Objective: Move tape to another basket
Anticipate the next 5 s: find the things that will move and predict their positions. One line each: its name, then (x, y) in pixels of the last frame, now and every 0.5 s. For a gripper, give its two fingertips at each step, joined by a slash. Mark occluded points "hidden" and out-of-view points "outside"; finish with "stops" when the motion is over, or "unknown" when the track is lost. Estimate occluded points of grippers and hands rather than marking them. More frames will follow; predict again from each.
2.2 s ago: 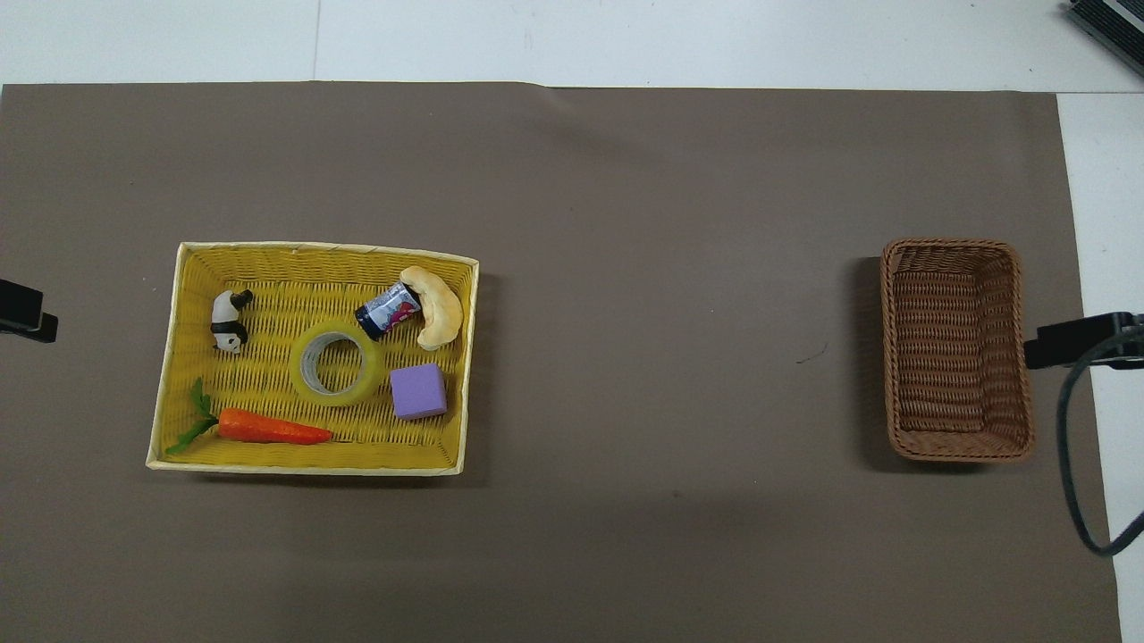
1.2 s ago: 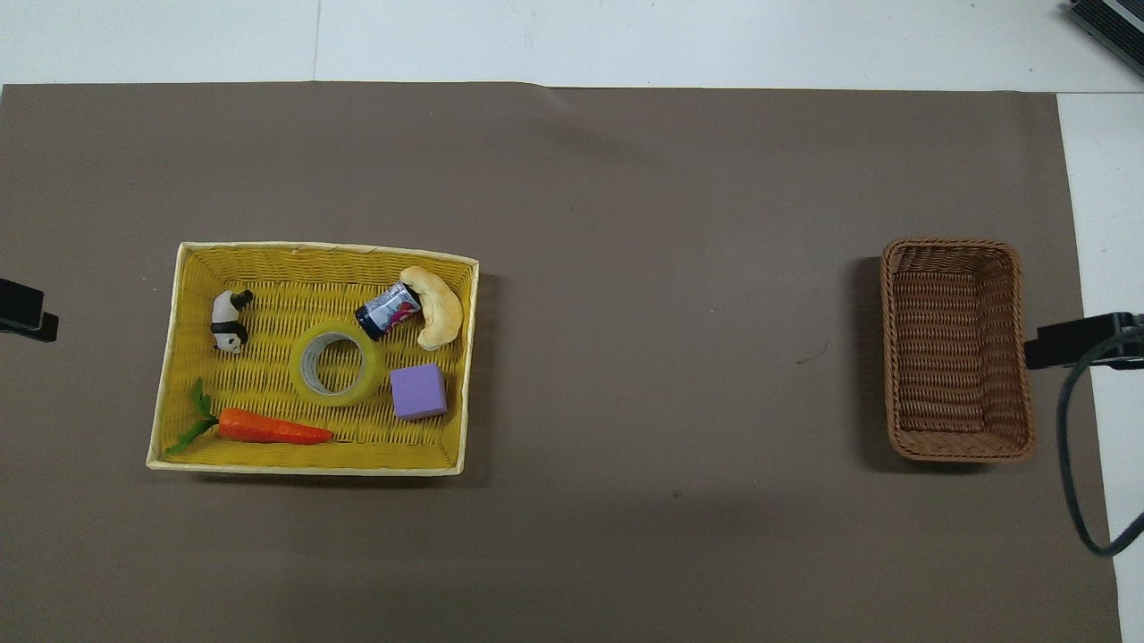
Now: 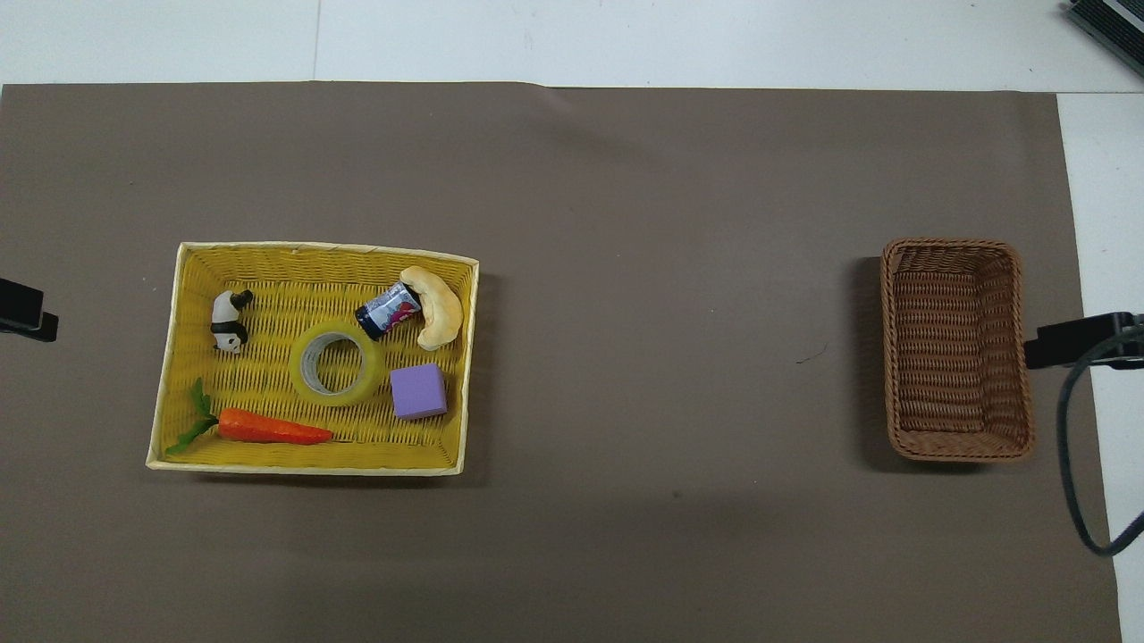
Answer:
yellow tape roll: (336, 363) (336, 363) (336, 363) (336, 363) (336, 363) (336, 363) (337, 363) (338, 363) (328, 360) (334, 334) (460, 350)
robot's left gripper: (42, 328)/outside (45, 328)/outside (97, 331)/outside (163, 354)/(79, 361) (253, 348)/(183, 346) (317, 360)/(266, 359) (333, 365)/(290, 368) (329, 374)/(301, 376) (293, 361)/(277, 363) (304, 339)/(287, 342) (439, 360)/(423, 365)

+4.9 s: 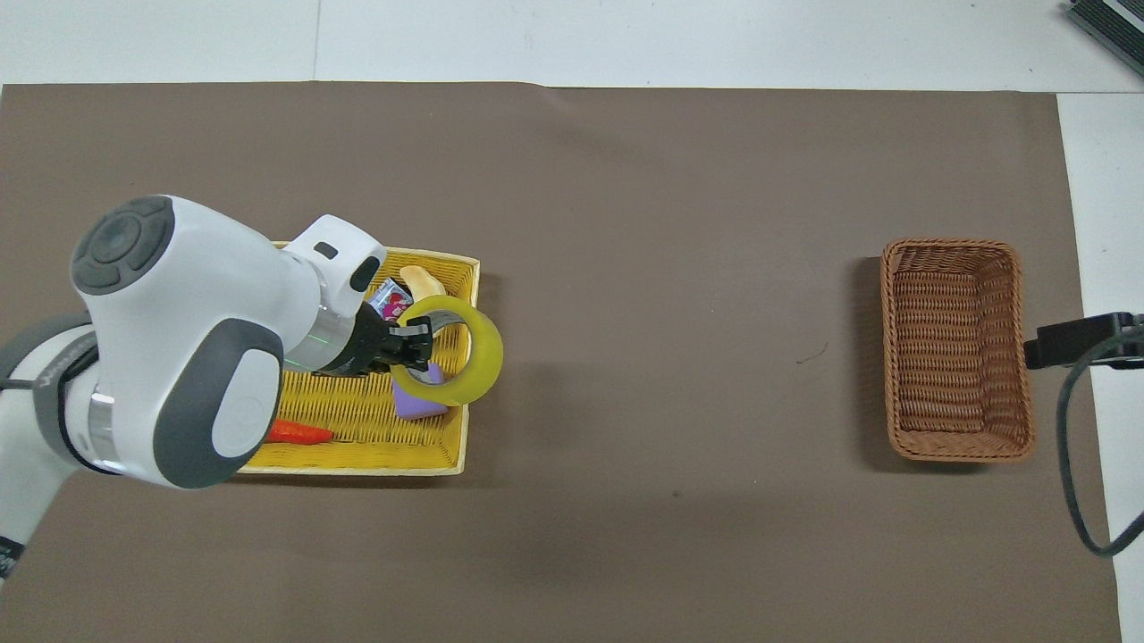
yellow tape roll: (445, 352) (532, 351) (581, 359) (614, 370) (648, 384) (664, 379) (681, 371) (746, 351) (852, 339) (927, 337) (980, 328)
robot's left gripper: (421, 359)/(405, 364) (517, 360)/(501, 366) (561, 372)/(544, 378) (593, 385)/(576, 391) (627, 398)/(610, 404) (641, 383)/(624, 389) (646, 388)/(628, 394) (663, 364)/(605, 396) (581, 347)/(516, 393) (406, 307)/(341, 349) (251, 307)/(174, 321)
robot's right gripper: outside/(1038, 354) (1132, 370)/(1025, 387) (937, 363)/(865, 373) (778, 340)/(726, 325) (715, 350)/(668, 324) (711, 373)/(665, 353) (694, 376)/(665, 363) (709, 351)/(703, 348) (825, 336)/(825, 336) (898, 338)/(898, 338) (969, 334)/(969, 334)

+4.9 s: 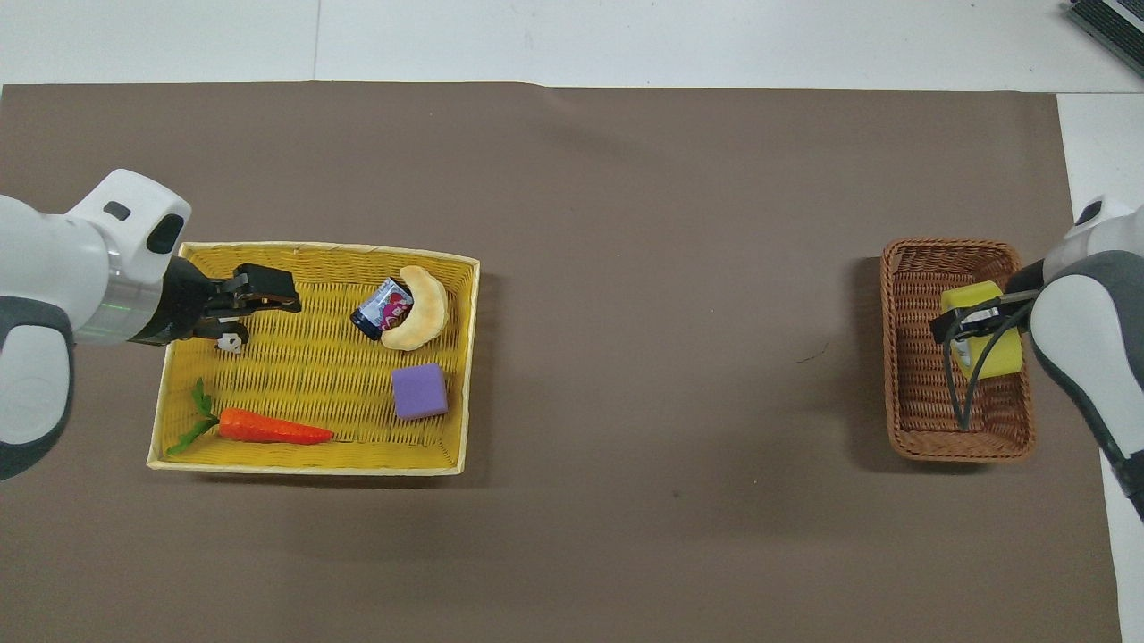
yellow tape roll: (981, 329) (978, 325) (970, 330) (947, 342) (935, 348) stops
robot's left gripper: (292, 300)/(219, 325) (175, 323)/(85, 325) (134, 298)/(35, 294) (83, 278)/outside (66, 281)/outside stops
robot's right gripper: (954, 335)/(954, 335) (959, 332)/(959, 332) (946, 339)/(946, 339) (968, 332)/(924, 341) (986, 293)/(917, 304) (1023, 302)/(934, 306) (1132, 333)/(1022, 329) (1125, 352)/(1018, 347) (1132, 338)/(1024, 332) outside/(1057, 324) outside/(1045, 332)

